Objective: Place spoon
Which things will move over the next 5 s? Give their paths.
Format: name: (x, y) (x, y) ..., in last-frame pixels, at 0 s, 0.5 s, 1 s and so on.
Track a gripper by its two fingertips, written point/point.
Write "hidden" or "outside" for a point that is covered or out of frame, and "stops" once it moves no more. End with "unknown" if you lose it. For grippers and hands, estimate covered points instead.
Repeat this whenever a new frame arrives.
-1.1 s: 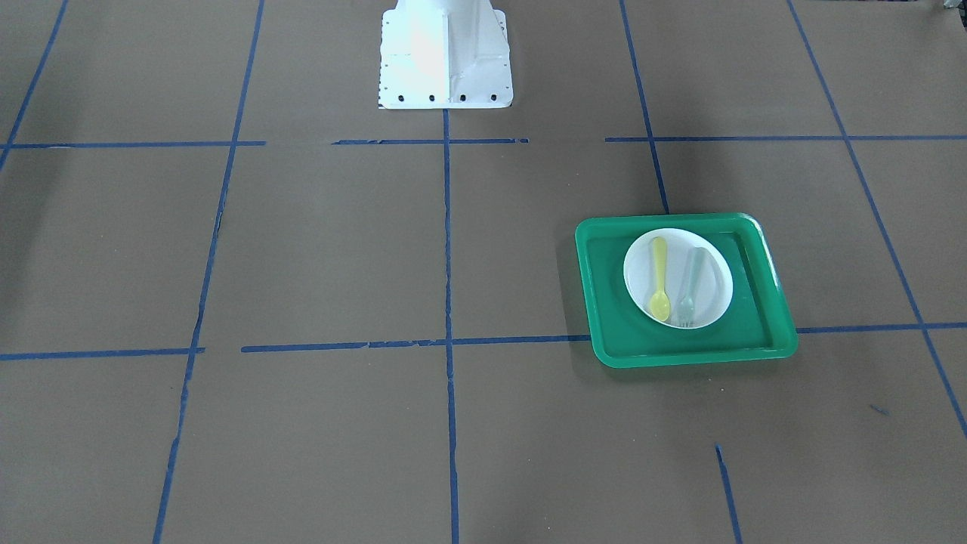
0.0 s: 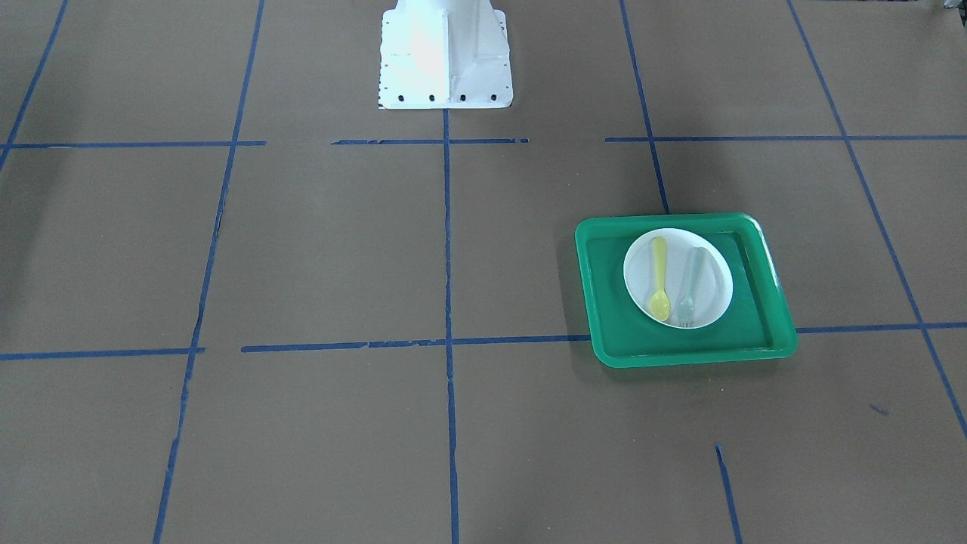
robot's left gripper: outside/(964, 197) (863, 255)/(803, 241) (753, 282)/(697, 270) (706, 280)/(657, 270) (686, 280)/(651, 273) (682, 283)/(647, 276) (678, 288)/(643, 282) (671, 288)/(645, 283) (663, 285)/(654, 284) (673, 283)/(663, 282) (648, 287)/(638, 287)

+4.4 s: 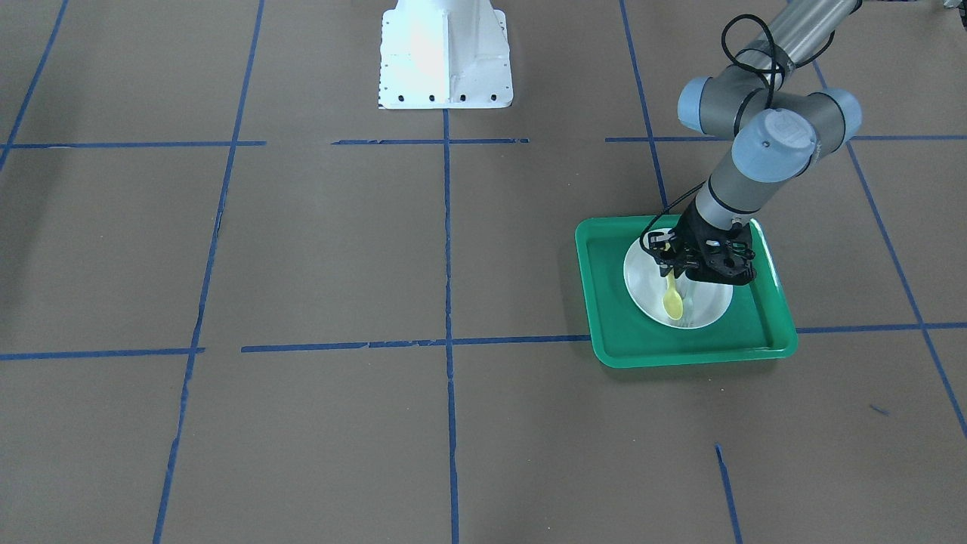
yellow plastic spoon: (671, 280) (645, 282) (619, 284) (608, 285) stops
robot's left gripper: (671, 283)/(661, 282) (655, 287)/(645, 287) (613, 286)/(604, 287) (607, 286)/(598, 287) (609, 286)/(597, 287) (614, 281)/(592, 283) (678, 280)/(634, 280) (854, 283)/(790, 280) outside outside outside

